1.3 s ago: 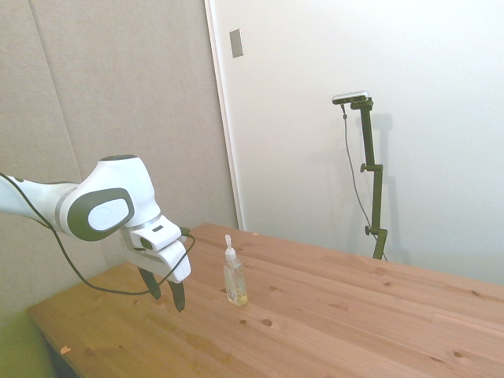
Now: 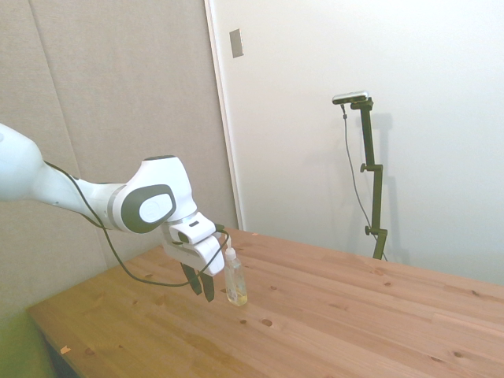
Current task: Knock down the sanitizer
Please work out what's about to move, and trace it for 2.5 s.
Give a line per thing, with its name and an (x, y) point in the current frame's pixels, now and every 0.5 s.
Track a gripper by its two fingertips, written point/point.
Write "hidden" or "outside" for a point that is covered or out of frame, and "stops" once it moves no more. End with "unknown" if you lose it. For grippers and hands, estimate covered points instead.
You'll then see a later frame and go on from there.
clear sanitizer pump bottle: (235, 276) (236, 276) (249, 276) (257, 276) stops
gripper: (211, 296)/(199, 290) (222, 288)/(220, 286) (239, 268)/(239, 268) (256, 258)/(256, 258) (250, 260)/(247, 258) (234, 267)/(224, 263)

